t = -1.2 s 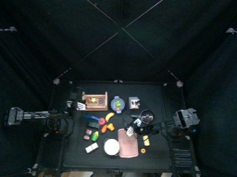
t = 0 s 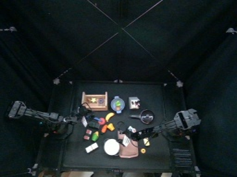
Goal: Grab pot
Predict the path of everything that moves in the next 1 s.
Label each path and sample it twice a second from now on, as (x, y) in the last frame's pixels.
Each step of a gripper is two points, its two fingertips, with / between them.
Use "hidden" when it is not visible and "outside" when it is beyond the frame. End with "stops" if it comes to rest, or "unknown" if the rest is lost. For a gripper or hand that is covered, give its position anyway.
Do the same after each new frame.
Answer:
robot's left gripper: (96, 114)/(98, 120) (98, 121)/(99, 128) (98, 120)/(99, 127)

